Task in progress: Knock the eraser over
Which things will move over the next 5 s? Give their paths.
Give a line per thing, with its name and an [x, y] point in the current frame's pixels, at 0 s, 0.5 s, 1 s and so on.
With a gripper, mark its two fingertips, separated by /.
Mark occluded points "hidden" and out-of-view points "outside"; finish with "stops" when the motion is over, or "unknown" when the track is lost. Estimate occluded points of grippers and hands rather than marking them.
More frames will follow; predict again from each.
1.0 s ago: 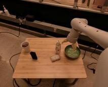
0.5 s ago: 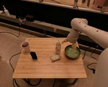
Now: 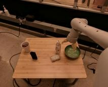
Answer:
robot gripper: [62, 43]/[75, 51] [62, 43]/[75, 51] [62, 43]/[75, 51] [56, 43]/[69, 49] [45, 42]/[59, 47] [39, 42]/[53, 45] [37, 41]/[51, 45] [33, 44]/[46, 47] [35, 48]/[41, 50] [36, 49]/[37, 50] [34, 51]/[36, 52]

